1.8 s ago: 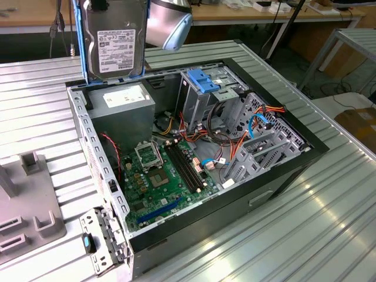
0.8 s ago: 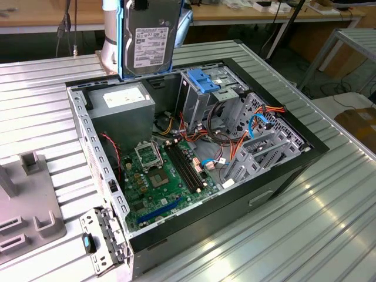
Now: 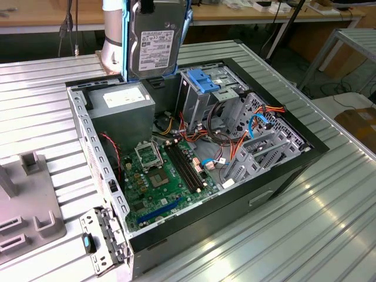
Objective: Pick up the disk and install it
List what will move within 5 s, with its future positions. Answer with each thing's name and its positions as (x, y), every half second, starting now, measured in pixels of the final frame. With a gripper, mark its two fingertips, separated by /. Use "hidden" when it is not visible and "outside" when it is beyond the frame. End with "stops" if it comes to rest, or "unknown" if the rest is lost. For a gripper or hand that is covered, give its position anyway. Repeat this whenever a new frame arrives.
hard disk in blue caddy: (156, 36) (160, 39) (164, 42) (175, 41) (188, 40) (201, 38) (214, 36) (221, 37) (227, 38) (233, 41) (240, 47)
gripper: (140, 5)/(147, 13) (144, 10)/(152, 19) (150, 12)/(158, 20) (154, 12)/(162, 20) (169, 11)/(177, 19) (189, 10)/(198, 18) (203, 10)/(212, 18) (212, 10)/(221, 17) (221, 12)/(230, 19) (227, 15)/(236, 22) (234, 19)/(243, 26)

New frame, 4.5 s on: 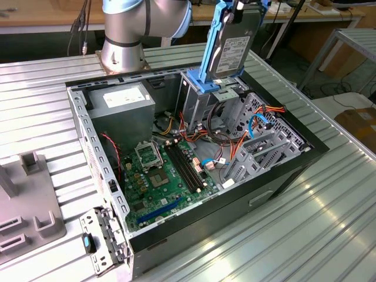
hard disk in blue caddy: (233, 41) (240, 47) (248, 53) (255, 59) (265, 68) (278, 81) (287, 92) (291, 97) (292, 97) (291, 100) (289, 104)
gripper: (227, 15)/(236, 22) (234, 19)/(243, 26) (242, 24)/(252, 32) (251, 30)/(262, 39) (263, 40)/(274, 49) (276, 50)/(288, 60) (290, 61)/(303, 71) (298, 67)/(312, 78) (298, 67)/(312, 79) (300, 69)/(314, 80) (299, 72)/(313, 83)

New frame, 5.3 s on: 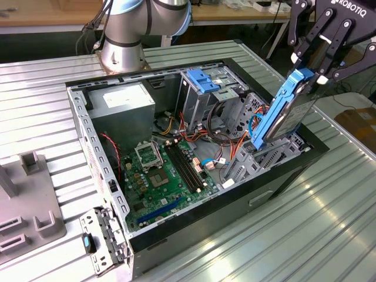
hard disk in blue caddy: (288, 107) (286, 108) (285, 110) (283, 111) (282, 113) (280, 114) (279, 115) (277, 118) (272, 125) (269, 128) (267, 132)
gripper: (295, 77)/(309, 89) (293, 79)/(306, 90) (293, 79)/(305, 91) (290, 83)/(303, 94) (288, 86)/(300, 97) (286, 88)/(298, 99) (284, 89)/(296, 100) (281, 94)/(292, 105) (277, 102)/(287, 113) (274, 106)/(284, 117) (272, 110)/(281, 121)

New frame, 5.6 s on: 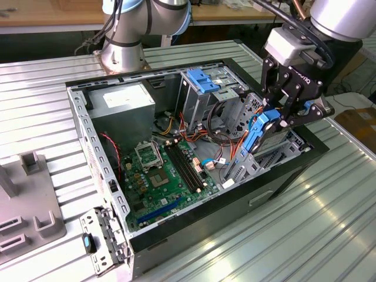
hard disk in blue caddy: (263, 137) (264, 137) (264, 137) (264, 137) (264, 137) (265, 137) (265, 136) (273, 124) (282, 112) (290, 101) (289, 104)
gripper: (267, 117)/(276, 128) (267, 118)/(276, 128) (266, 115)/(278, 130) (266, 111)/(284, 132) (266, 111)/(284, 132) (270, 117)/(279, 127) (271, 115)/(280, 126) (277, 106)/(286, 117) (291, 84)/(302, 95) (303, 66)/(315, 77) (300, 73)/(312, 85)

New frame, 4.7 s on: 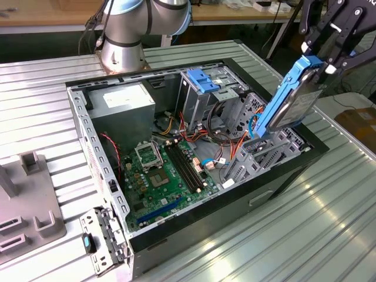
hard disk in blue caddy: (294, 96) (285, 109) (282, 114) (281, 114) (280, 115) (278, 117) (276, 121) (274, 124) (270, 130) (267, 135) (264, 141)
gripper: (303, 67)/(316, 79) (292, 85)/(303, 96) (288, 90)/(300, 101) (287, 91)/(298, 102) (287, 91)/(298, 102) (287, 92)/(297, 103) (285, 95)/(295, 106) (280, 102)/(290, 113) (277, 107)/(287, 118) (273, 114)/(283, 125) (269, 121)/(278, 132)

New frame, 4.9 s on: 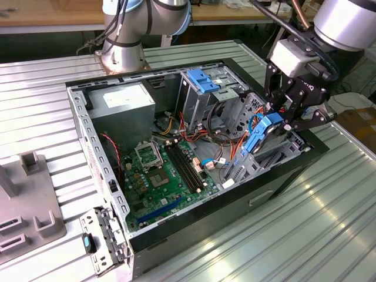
hard disk in blue caddy: (264, 140) (263, 141) (258, 148) (250, 157) stops
gripper: (270, 119)/(279, 130) (269, 121)/(278, 132) (269, 121)/(278, 132) (266, 117)/(282, 135) (265, 113)/(286, 137) (266, 116)/(287, 140) (262, 120)/(282, 144) (259, 118)/(278, 141) stops

